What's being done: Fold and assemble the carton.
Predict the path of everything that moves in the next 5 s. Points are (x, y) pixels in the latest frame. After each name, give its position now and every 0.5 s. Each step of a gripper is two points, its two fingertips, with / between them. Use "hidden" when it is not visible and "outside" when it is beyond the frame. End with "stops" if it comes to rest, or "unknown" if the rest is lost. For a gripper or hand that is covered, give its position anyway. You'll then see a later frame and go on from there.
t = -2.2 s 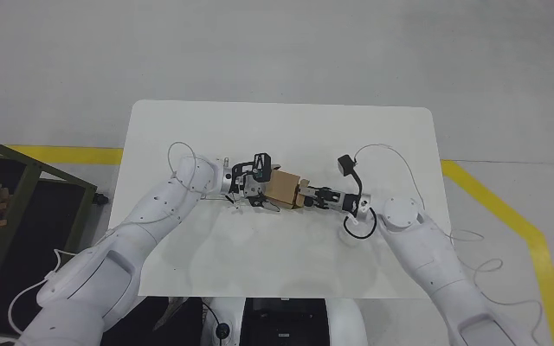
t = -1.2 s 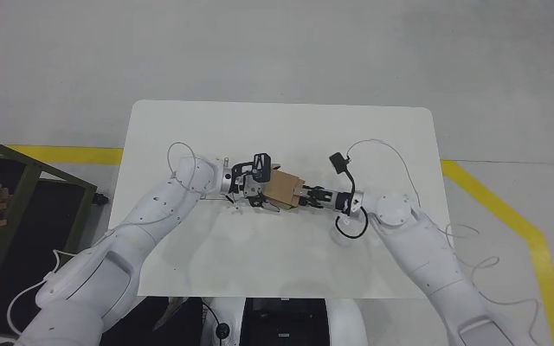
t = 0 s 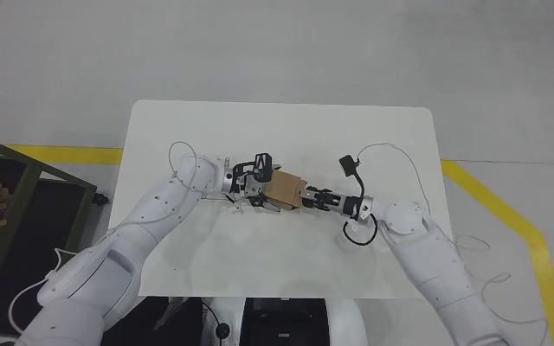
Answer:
robot's left gripper: (279, 167)/(278, 213) (279, 167)/(279, 212) (279, 166)/(279, 212) (276, 165)/(276, 210) (250, 153)/(253, 201) (223, 120)/(240, 166) (209, 104)/(230, 150) stops
robot's right gripper: (299, 192)/(302, 194) (292, 194)/(295, 196) (289, 190)/(292, 193) (302, 184)/(306, 189) (329, 172)/(333, 168) (351, 146)/(365, 135) (368, 129)/(385, 119) (368, 129)/(385, 119) (368, 129)/(385, 119) (368, 129)/(385, 119) (339, 150)/(364, 128)

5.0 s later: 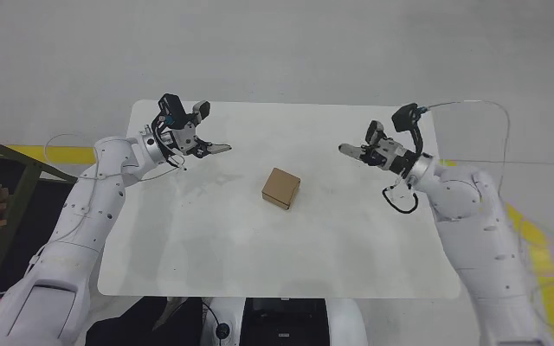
robot's left gripper: (209, 104)/(230, 150) (209, 104)/(230, 150) (209, 104)/(230, 150) (209, 104)/(230, 150) (209, 104)/(231, 150) (171, 87)/(204, 128) (159, 89)/(193, 126) stops
robot's right gripper: (339, 150)/(364, 128) (306, 185)/(324, 146) (304, 188)/(320, 147) (279, 195)/(292, 146) (281, 194)/(293, 147) (281, 194)/(293, 147) (282, 198)/(294, 149) (286, 220)/(301, 170) (285, 219)/(300, 171) (282, 217)/(297, 172) (282, 207)/(291, 178)

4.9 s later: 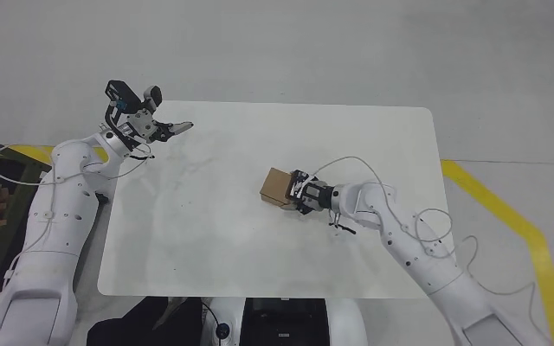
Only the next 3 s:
brown cardboard carton: (279, 188) (279, 175) (293, 144) (302, 145) (310, 163) (315, 174) (315, 174)
robot's right gripper: (282, 209)/(292, 177) (283, 197)/(293, 166) (297, 173)/(315, 132) (301, 178)/(323, 131) (289, 195)/(302, 160) (297, 192)/(320, 143) (340, 172)/(381, 130)

